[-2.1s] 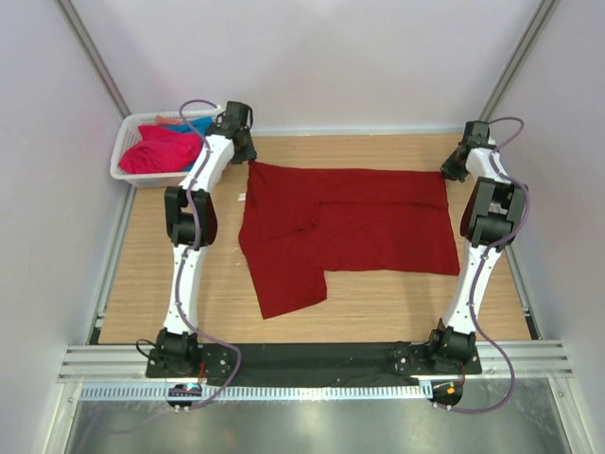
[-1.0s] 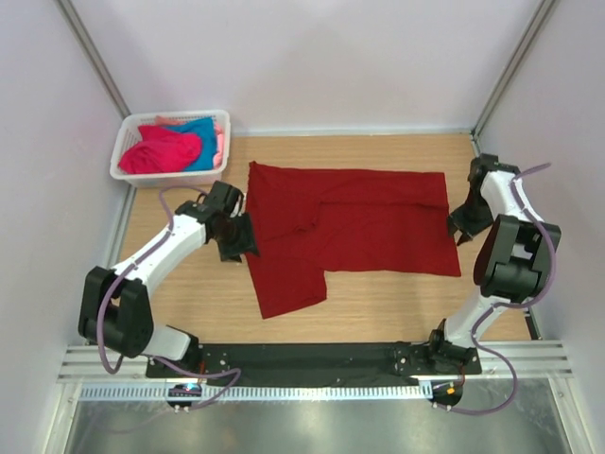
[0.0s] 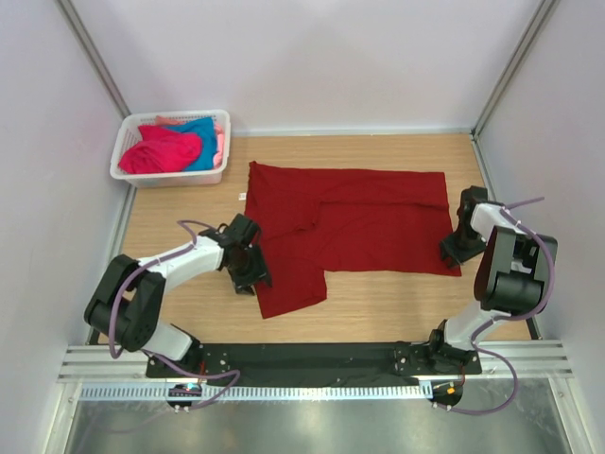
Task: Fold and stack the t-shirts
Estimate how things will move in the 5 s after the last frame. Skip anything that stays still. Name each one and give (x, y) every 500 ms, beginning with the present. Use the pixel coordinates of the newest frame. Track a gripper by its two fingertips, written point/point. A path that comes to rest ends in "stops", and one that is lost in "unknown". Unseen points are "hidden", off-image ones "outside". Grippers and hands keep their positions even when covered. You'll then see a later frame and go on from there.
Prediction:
dark red t-shirt: (337, 228) (337, 228) (337, 228) (337, 228) (338, 227) (341, 220) (344, 209) (344, 204) stops
robot's left gripper: (255, 292)/(270, 285) (260, 288)/(260, 288) (249, 294)/(263, 288) (255, 308)/(271, 300) (259, 306)/(259, 306) (249, 260)/(249, 260) (253, 219)/(253, 219) (253, 192)/(253, 192) (245, 187)/(245, 187) (243, 190)/(248, 188) (223, 211)/(239, 208)
robot's right gripper: (445, 260)/(451, 268) (448, 260)/(451, 265) (451, 265)/(456, 272) (450, 271)/(450, 271) (451, 272)/(451, 272) (458, 255)/(458, 255) (458, 229)/(458, 229) (445, 219)/(445, 219) (443, 216)/(443, 216) (439, 212)/(442, 214) (448, 210)/(460, 219)

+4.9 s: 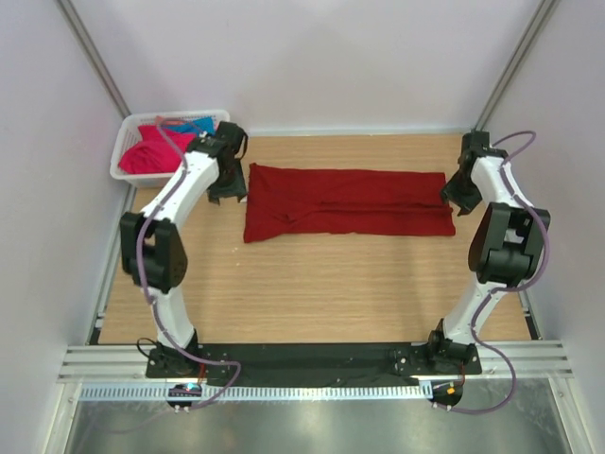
robot's left gripper: (222, 203)/(238, 200) (243, 244)/(260, 240) (244, 236)/(244, 236) (243, 222)/(260, 219) (283, 223)/(297, 215) (299, 201)/(301, 199) (303, 190)/(308, 188) (283, 225)/(293, 220) (291, 222)/(299, 217) (286, 222)/(294, 216) (286, 230)/(293, 225)
robot's right gripper: (447, 206)/(460, 215) (447, 229)/(458, 239) (455, 234)/(455, 234) (455, 243)/(463, 250) (458, 228)/(468, 235) (456, 227)/(465, 234) (454, 226)/(463, 234) (450, 227)/(459, 234) stops

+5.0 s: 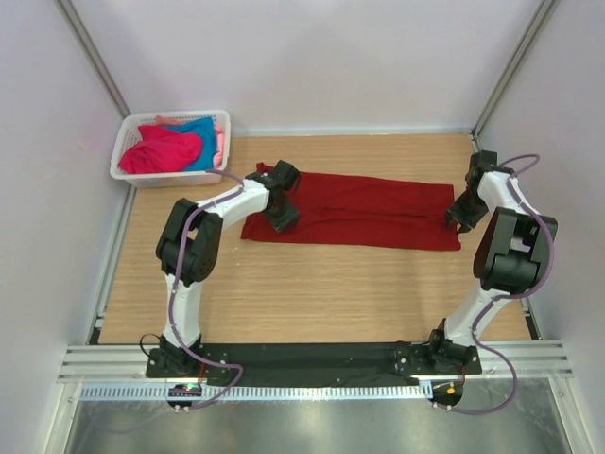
robot's left gripper: (286, 230)/(293, 225) (295, 207)/(295, 207) (283, 225)/(292, 220) (288, 221)/(294, 215) (288, 228)/(294, 223) (292, 223)/(292, 223) (301, 197)/(301, 197) (306, 189)/(306, 189) (305, 188)/(313, 186) (253, 222)/(264, 219) (241, 212)/(253, 209)
robot's right gripper: (450, 227)/(458, 233) (451, 227)/(458, 232) (450, 227)/(457, 232) (450, 227)/(457, 232) (450, 227)/(457, 232) (451, 227)/(458, 232) (451, 227)/(458, 232) (451, 227)/(458, 232) (451, 226)/(459, 232) (433, 212)/(441, 217) (441, 246)/(448, 251)

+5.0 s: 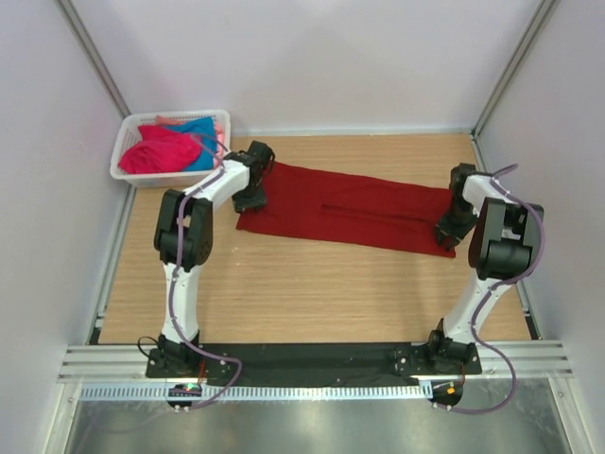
robot's left gripper: (242, 213)/(254, 210) (236, 187)/(251, 183) (257, 203)/(271, 199) (270, 182)/(284, 178) (277, 165)/(292, 160) (263, 177)/(279, 172) (260, 182)/(271, 178) (257, 161)/(267, 156) (268, 181)/(284, 174) (356, 277)/(373, 271) (376, 298)/(388, 291)
robot's right gripper: (441, 245)/(448, 250) (448, 244)/(456, 251) (424, 203)/(434, 208) (437, 233)/(445, 240) (441, 244)/(450, 253) (375, 231)/(386, 232) (376, 222)/(386, 222) (383, 216)/(393, 218) (398, 221)/(409, 223) (431, 222)/(442, 226) (433, 228)/(444, 233)

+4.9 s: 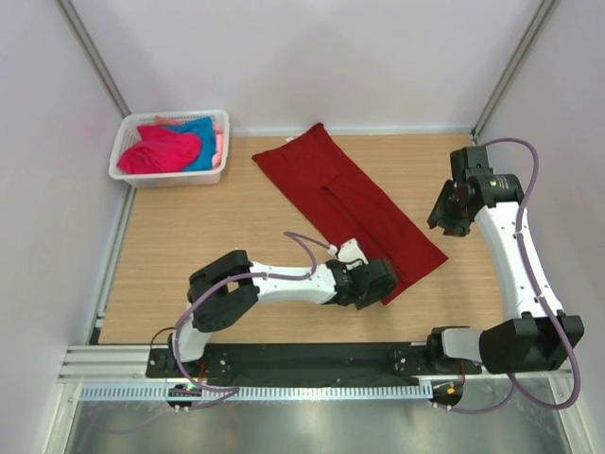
dark red t-shirt: (349, 210) (349, 210) (345, 217) (334, 251) (326, 258) (324, 259) (323, 259) (323, 259) (322, 248) (321, 233) (320, 222)
robot's left gripper: (373, 298)/(387, 291) (378, 302)/(387, 297) (370, 310)/(370, 310) (320, 345)/(320, 345) (292, 346)/(292, 346) (285, 346)/(285, 346) (284, 348)/(284, 348) (283, 349)/(283, 349) (284, 335)/(284, 335) (291, 274)/(291, 274) (290, 223)/(290, 223)
robot's right gripper: (433, 227)/(444, 232) (434, 230)/(445, 235) (431, 235)/(443, 240) (413, 288)/(425, 294) (401, 319)/(414, 324) (380, 337)/(394, 343) (376, 351)/(389, 355) (372, 348)/(380, 350) (366, 326)/(366, 326) (367, 268)/(367, 268) (364, 225)/(364, 225)

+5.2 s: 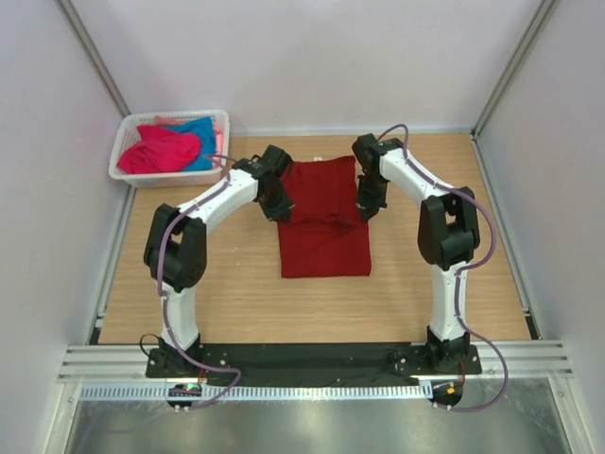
dark red t-shirt: (320, 219) (320, 218) (320, 218) (320, 218) (320, 218) (320, 218) (320, 218) (320, 230) (320, 228) (320, 217) (319, 206)
robot's left gripper: (287, 221)/(287, 221) (282, 220)/(282, 220) (272, 217)/(281, 213) (289, 230)/(295, 229) (267, 208)/(275, 204) (272, 266)/(285, 262) (284, 274)/(285, 274) (279, 285)/(279, 285) (279, 278)/(279, 278) (278, 237)/(278, 237) (279, 181)/(279, 181)
robot's right gripper: (365, 221)/(365, 221) (357, 211)/(357, 211) (354, 203)/(360, 204) (356, 220)/(358, 221) (361, 237)/(372, 239) (363, 265)/(376, 267) (367, 274)/(367, 274) (371, 284)/(371, 284) (376, 279)/(376, 279) (375, 226)/(375, 226) (360, 179)/(360, 179)

